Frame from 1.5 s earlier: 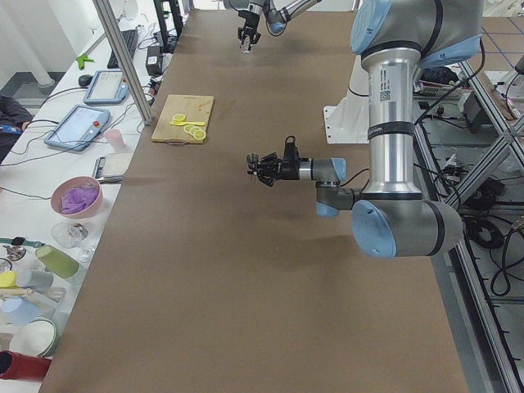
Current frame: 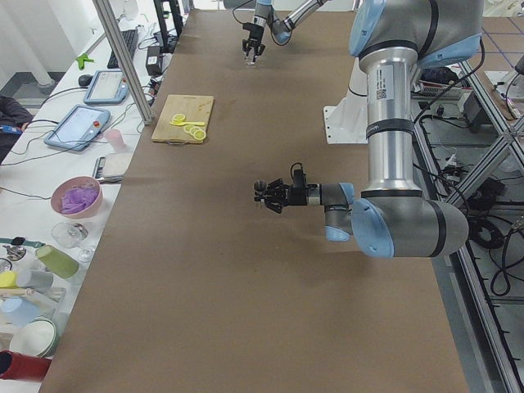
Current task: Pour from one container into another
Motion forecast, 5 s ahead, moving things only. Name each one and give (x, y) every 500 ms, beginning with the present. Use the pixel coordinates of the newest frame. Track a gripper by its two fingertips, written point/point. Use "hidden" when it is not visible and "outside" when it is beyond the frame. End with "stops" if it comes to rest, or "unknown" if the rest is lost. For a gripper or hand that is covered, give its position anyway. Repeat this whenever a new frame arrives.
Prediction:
robot's left gripper: (254, 198)/(255, 194) (254, 199)/(254, 194) (254, 201)/(254, 196) (254, 202)/(254, 197) (255, 206)/(256, 193) (255, 206)/(256, 191) (257, 206)/(259, 187) (258, 203)/(260, 184) (260, 203)/(262, 184) (260, 182)/(264, 163) (254, 162)/(259, 144)
robot's right gripper: (253, 63)/(247, 61) (254, 63)/(247, 61) (254, 64)/(247, 62) (254, 64)/(248, 62) (256, 64)/(248, 62) (261, 61)/(249, 58) (265, 52)/(253, 50) (271, 39)/(261, 37) (276, 31)/(269, 28) (274, 31)/(269, 27) (269, 33)/(266, 28)

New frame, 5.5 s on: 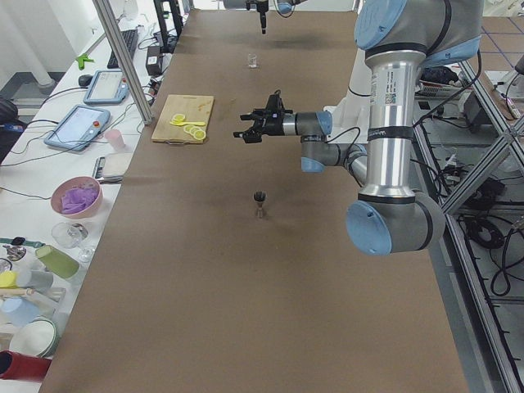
robot's left gripper: (234, 135)/(241, 119) (221, 103)/(229, 93) (213, 81)/(223, 75) (204, 87)/(215, 83) (199, 102)/(211, 97) (190, 123)/(202, 113) (175, 152)/(189, 138) (181, 186)/(191, 165) (202, 232)/(211, 207) (236, 285)/(244, 255) (248, 296)/(254, 266)
robot's right gripper: (265, 34)/(264, 29) (262, 28)/(263, 21) (268, 7)/(269, 0) (271, 3)/outside (271, 3)/outside (271, 3)/outside (270, 2)/outside (271, 3)/outside (271, 2)/outside (269, 3)/outside (266, 8)/(264, 1)

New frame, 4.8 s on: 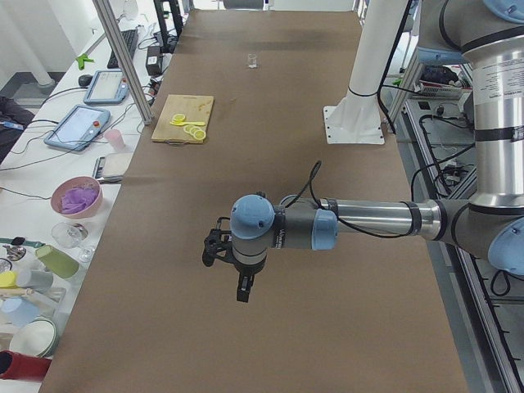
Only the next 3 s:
robot's right gripper: (268, 4)/outside (261, 10)/(259, 4) stops

